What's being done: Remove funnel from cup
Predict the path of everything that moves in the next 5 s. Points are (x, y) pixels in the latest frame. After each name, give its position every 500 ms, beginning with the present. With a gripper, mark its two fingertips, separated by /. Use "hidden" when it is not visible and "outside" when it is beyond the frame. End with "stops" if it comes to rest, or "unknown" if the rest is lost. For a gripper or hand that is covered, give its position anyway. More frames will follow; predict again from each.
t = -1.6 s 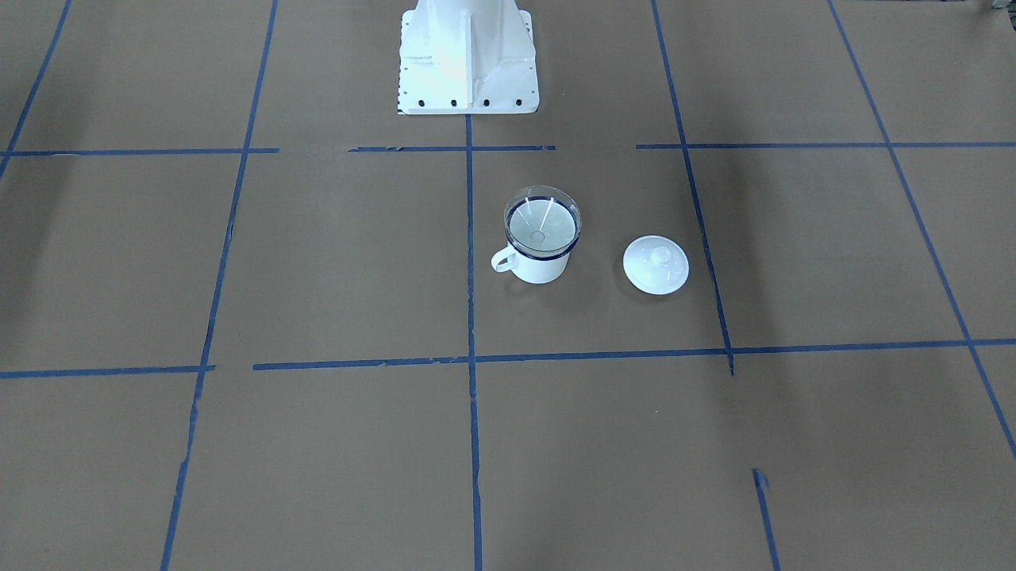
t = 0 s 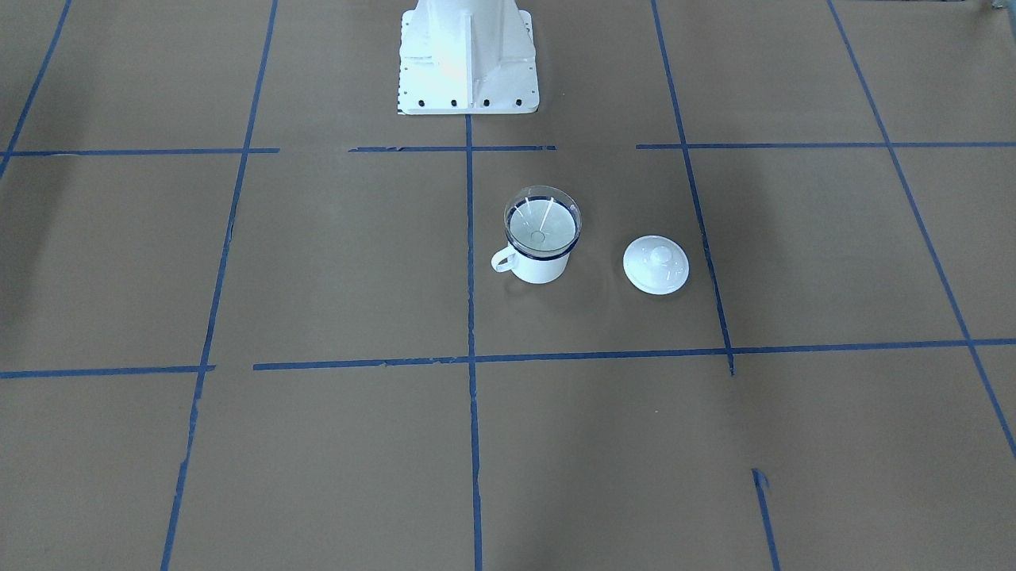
clear plastic funnel: (541, 225) (541, 225) (541, 225) (541, 225) (540, 223) (539, 219) (537, 215) (547, 204) (575, 213) (616, 278) (658, 343)
robot's left gripper: outside (909, 254)/(835, 243) (715, 248)/(650, 237) (626, 223)/(569, 215) (602, 225)/(564, 220) (582, 225)/(571, 223) (573, 220)/(571, 220) (583, 212)/(580, 212) (621, 194)/(618, 193) (650, 239)/(647, 238) (706, 339)/(703, 339)

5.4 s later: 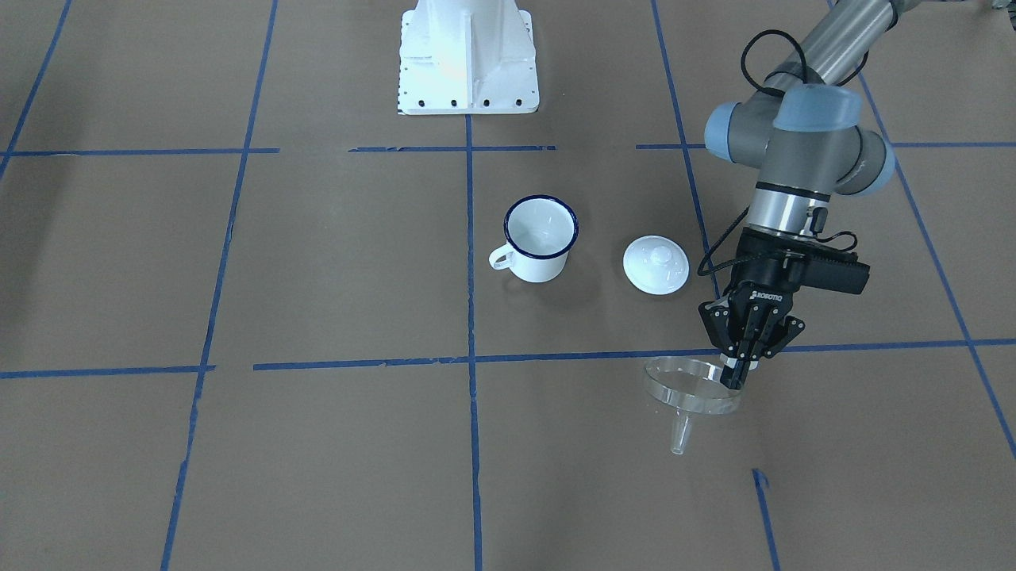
clear plastic funnel: (691, 395) (677, 394) (664, 392) (665, 397) (671, 404) stops
robot's left gripper: (733, 386)/(730, 386) (695, 379)/(693, 379) (694, 378)/(691, 378) (707, 389)/(704, 389) (717, 392)/(699, 392) (731, 384)/(680, 383) (743, 358)/(687, 351) (759, 298)/(704, 287) (725, 271)/(670, 264) (706, 261)/(651, 254) (697, 254)/(644, 247)

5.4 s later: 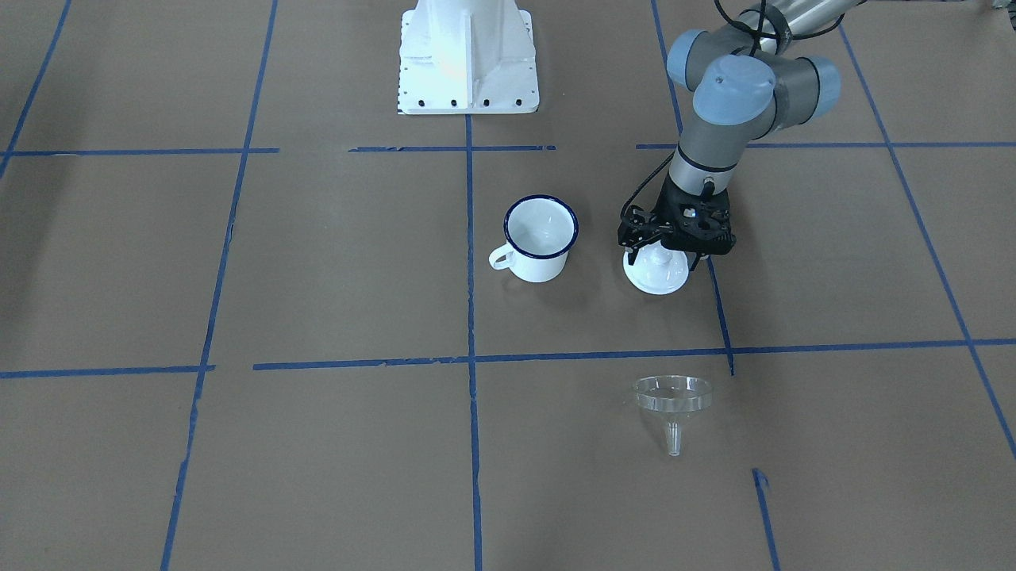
white round lid: (656, 265) (656, 265) (656, 265) (656, 265) (656, 265) (656, 265) (656, 265) (654, 262) (655, 250) (665, 220) (630, 208)
robot's left gripper: (688, 267)/(634, 261) (694, 275)/(639, 270) (695, 275)/(643, 270) (690, 268)/(645, 263) (688, 266)/(647, 262) (684, 264)/(646, 260) (676, 259)/(644, 255) (670, 259)/(648, 256) (671, 245)/(651, 243) (698, 214)/(674, 213) (653, 191)/(627, 190)

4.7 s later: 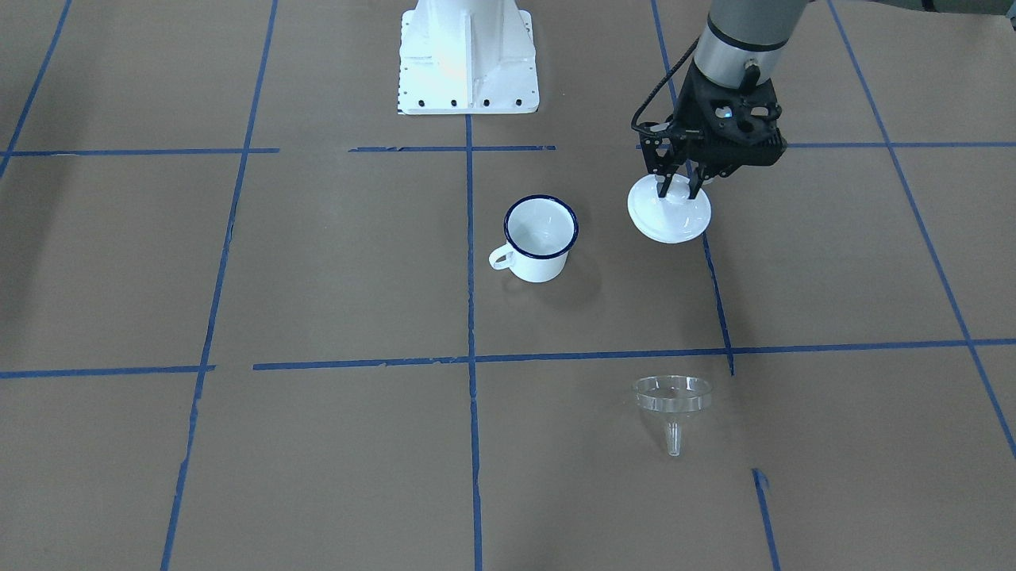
white round lid: (668, 208) (607, 208) (546, 208) (545, 212) (544, 217) stops
robot's left gripper: (688, 197)/(663, 196) (626, 194)/(601, 193) (565, 196)/(542, 197) (553, 210)/(530, 210) stops

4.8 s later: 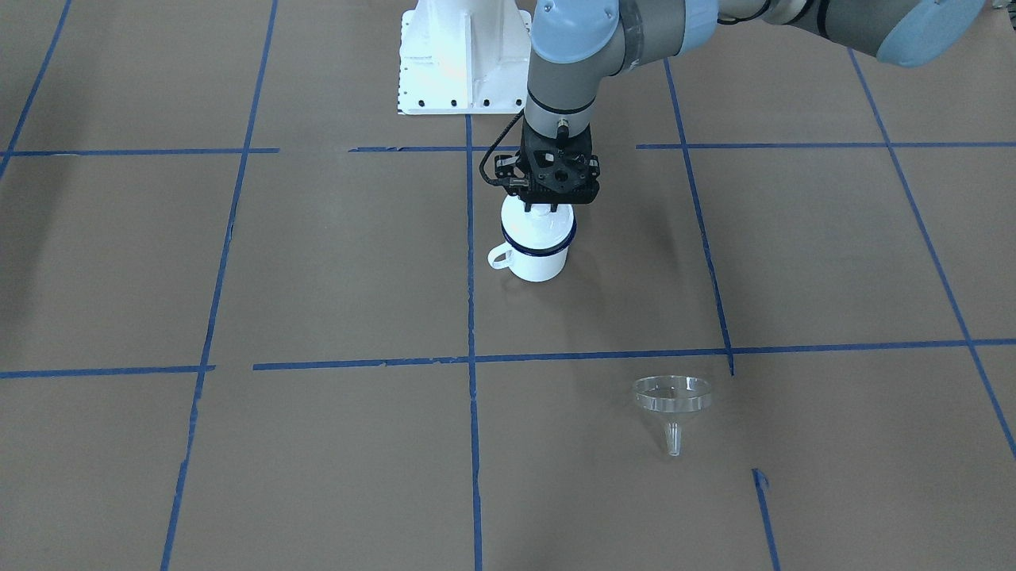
robot's left gripper: (552, 210)/(530, 210) (553, 210)/(531, 210) (554, 211)/(532, 211) (555, 213)/(533, 212) (556, 216)/(533, 216) (573, 214)/(518, 213) (593, 216)/(533, 215) (659, 225)/(593, 221) (858, 264)/(784, 253) outside/(984, 259) outside

